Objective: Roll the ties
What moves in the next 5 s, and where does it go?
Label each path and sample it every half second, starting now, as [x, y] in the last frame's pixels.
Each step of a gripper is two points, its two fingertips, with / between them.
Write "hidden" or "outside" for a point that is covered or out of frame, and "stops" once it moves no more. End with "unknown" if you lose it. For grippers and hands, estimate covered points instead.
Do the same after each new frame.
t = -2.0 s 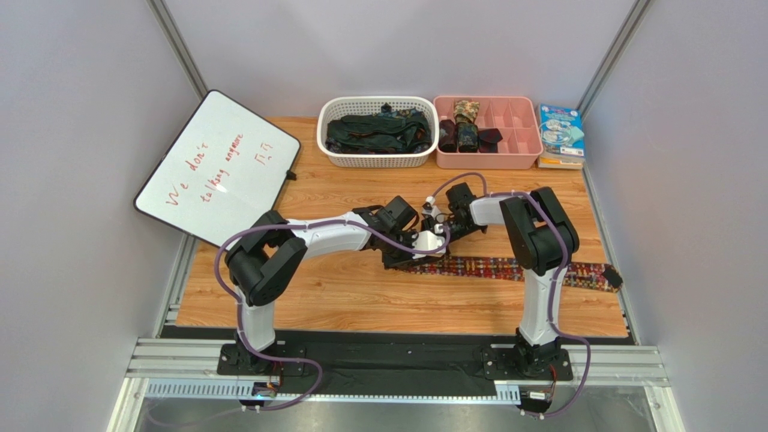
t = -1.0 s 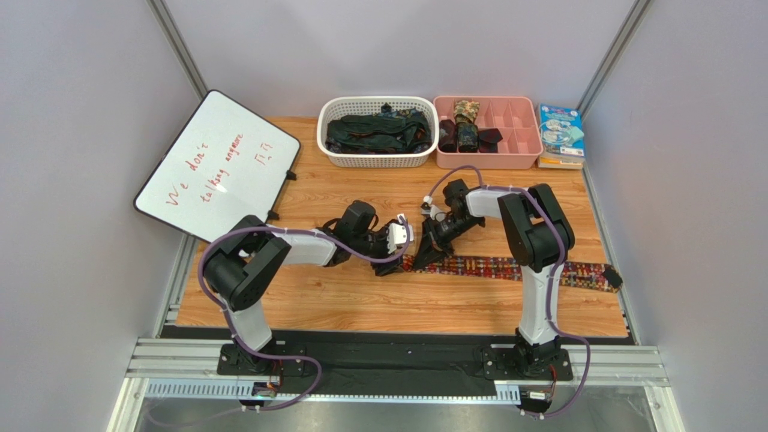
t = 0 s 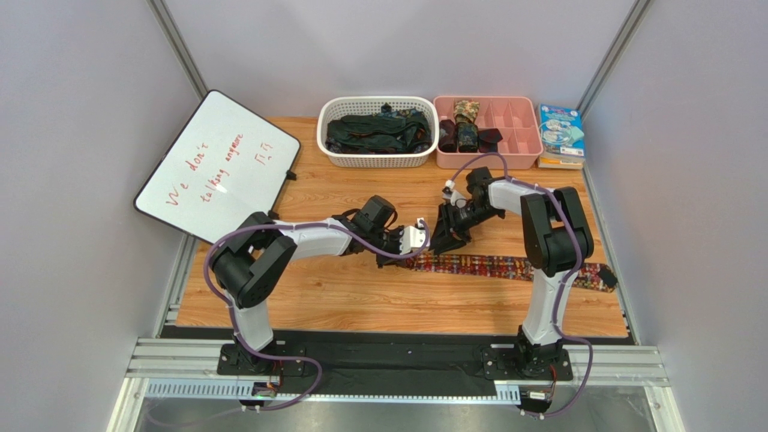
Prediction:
robot's left gripper: [406, 263]/[406, 264] [406, 259]/[406, 260] [406, 258]/[406, 259] [405, 258]/[405, 259] [396, 250]/[398, 268] [414, 246]/[415, 269] [417, 256]/[417, 259] [417, 256]/[417, 259] [416, 256]/[416, 258] [411, 254]/[412, 257] [408, 254]/[408, 256]
robot's right gripper: [428, 249]/[433, 252] [413, 255]/[421, 261] [409, 255]/[418, 260] [410, 254]/[410, 254] [423, 259]/[423, 259] [423, 259]/[423, 259] [433, 247]/[440, 249] [445, 248]/[451, 249] [455, 257]/[459, 258] [456, 263]/[459, 263] [438, 242]/[447, 244]

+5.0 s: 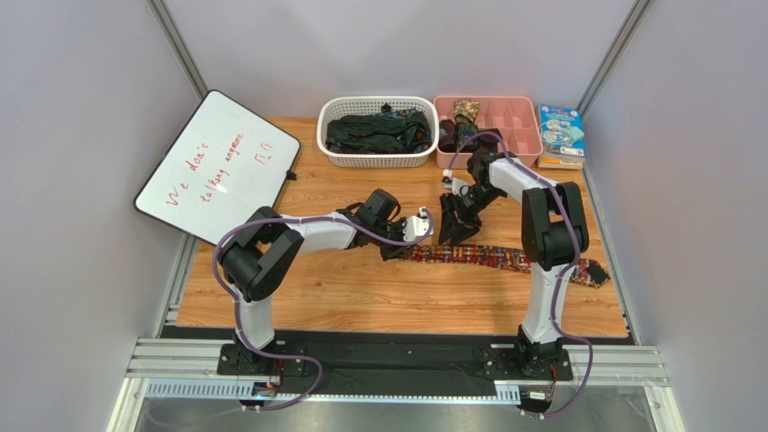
robot's left gripper: [408, 254]/[408, 256] [408, 254]/[408, 256] [407, 254]/[408, 256] [406, 253]/[407, 256] [394, 244]/[397, 259] [400, 251]/[400, 259] [415, 248]/[416, 258] [417, 250]/[418, 258] [416, 252]/[417, 261] [413, 258]/[415, 268] [419, 258]/[420, 267]
robot's right gripper: [440, 243]/[450, 245] [416, 242]/[422, 245] [414, 250]/[421, 254] [415, 252]/[416, 252] [418, 255]/[418, 255] [417, 256]/[417, 256] [418, 256]/[418, 256] [417, 256]/[417, 256] [417, 259]/[417, 259] [414, 264]/[414, 264] [426, 257]/[431, 259]

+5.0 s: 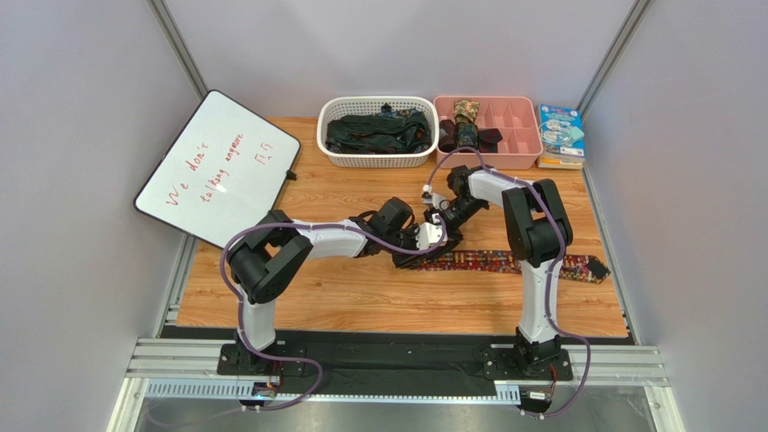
robot's left gripper: [419, 258]/[420, 267] [421, 257]/[422, 266] [421, 257]/[422, 266] [420, 255]/[422, 268] [411, 255]/[415, 273] [409, 253]/[415, 273] [423, 257]/[426, 268] [407, 254]/[415, 278] [397, 239]/[408, 270] [399, 251]/[410, 278] [404, 257]/[412, 277]
robot's right gripper: [425, 258]/[430, 259] [427, 250]/[436, 254] [422, 254]/[426, 256] [428, 256]/[428, 256] [433, 259]/[433, 259] [432, 261]/[432, 261] [424, 262]/[424, 262] [423, 262]/[423, 262] [423, 262]/[423, 262] [415, 265]/[415, 265] [415, 265]/[415, 265]

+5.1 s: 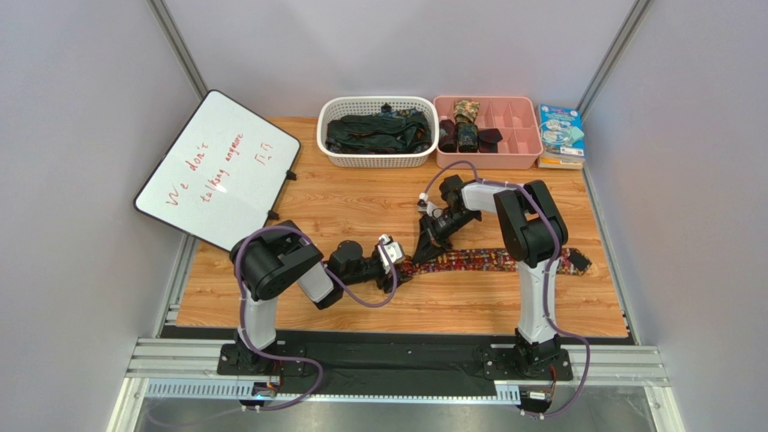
robot's left gripper: [406, 257]/[413, 277] [411, 262]/[413, 268] [416, 256]/[417, 261] [417, 253]/[418, 258] [415, 251]/[416, 257] [416, 252]/[417, 258] [413, 252]/[414, 260] [402, 254]/[408, 278] [415, 243]/[422, 267] [421, 244]/[425, 261] [421, 251]/[422, 255]
robot's right gripper: [415, 265]/[415, 265] [415, 265]/[415, 265] [425, 254]/[431, 256] [426, 250]/[433, 254] [425, 245]/[430, 251] [419, 249]/[425, 254] [419, 252]/[419, 252] [429, 255]/[429, 255] stops

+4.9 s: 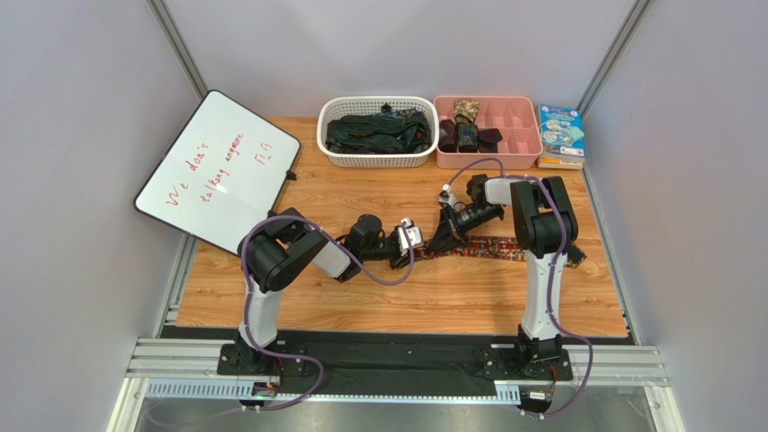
robot's left gripper: [423, 248]/[425, 257] [416, 255]/[416, 255] [412, 252]/[412, 254] [412, 253]/[412, 255] [400, 243]/[411, 266] [415, 245]/[419, 256] [414, 250]/[416, 254] [410, 249]/[411, 254] [411, 251]/[412, 256] [409, 248]/[411, 257] [402, 250]/[409, 274]

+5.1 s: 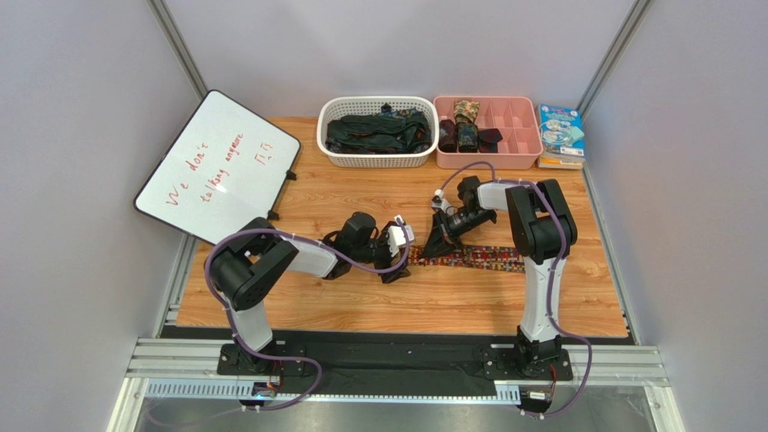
robot's left gripper: [404, 250]/[410, 274] [416, 247]/[421, 272] [420, 257]/[420, 261] [416, 252]/[418, 258] [415, 254]/[417, 260] [401, 248]/[408, 271] [420, 249]/[423, 259] [416, 252]/[417, 258] [415, 249]/[419, 263] [416, 250]/[421, 272] [423, 255]/[424, 263]

